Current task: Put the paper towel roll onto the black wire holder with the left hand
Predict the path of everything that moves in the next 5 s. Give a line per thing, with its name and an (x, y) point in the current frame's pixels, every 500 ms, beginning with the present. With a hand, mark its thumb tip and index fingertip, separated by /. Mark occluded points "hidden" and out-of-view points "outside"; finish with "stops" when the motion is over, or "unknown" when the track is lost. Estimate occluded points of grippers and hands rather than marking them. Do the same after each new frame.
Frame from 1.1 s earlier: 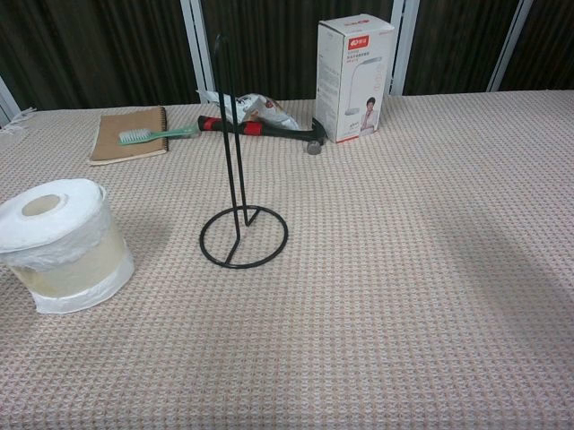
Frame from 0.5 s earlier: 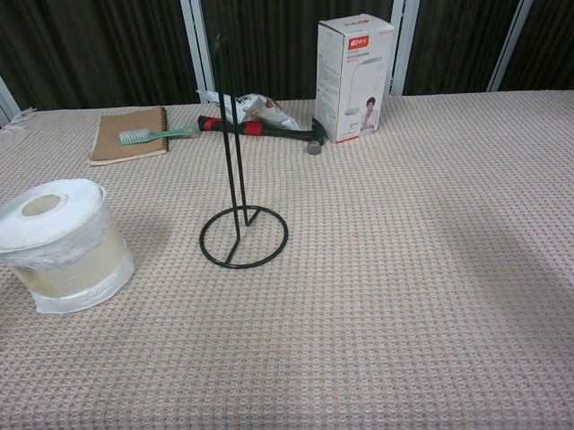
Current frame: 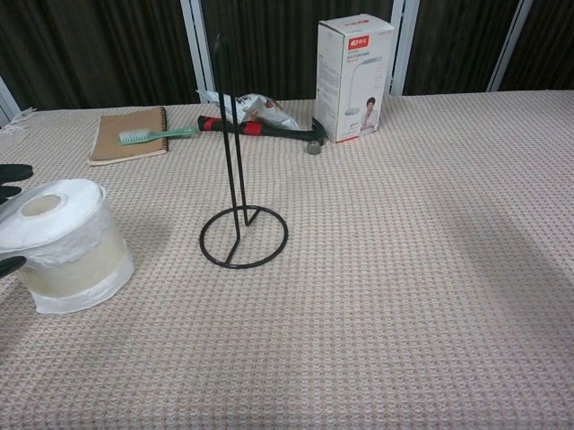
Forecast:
white paper towel roll: (65, 245) (69, 241) (67, 234) (23, 79) hidden (182, 3) (218, 16) (224, 57) (222, 116) (243, 207) (243, 207)
left robot hand: (25, 260)/(32, 170) (58, 243)/(58, 169) (58, 223)/(63, 170) outside outside outside outside (221, 3)/(213, 0) (204, 10)/(190, 0) (170, 23)/(139, 0) outside

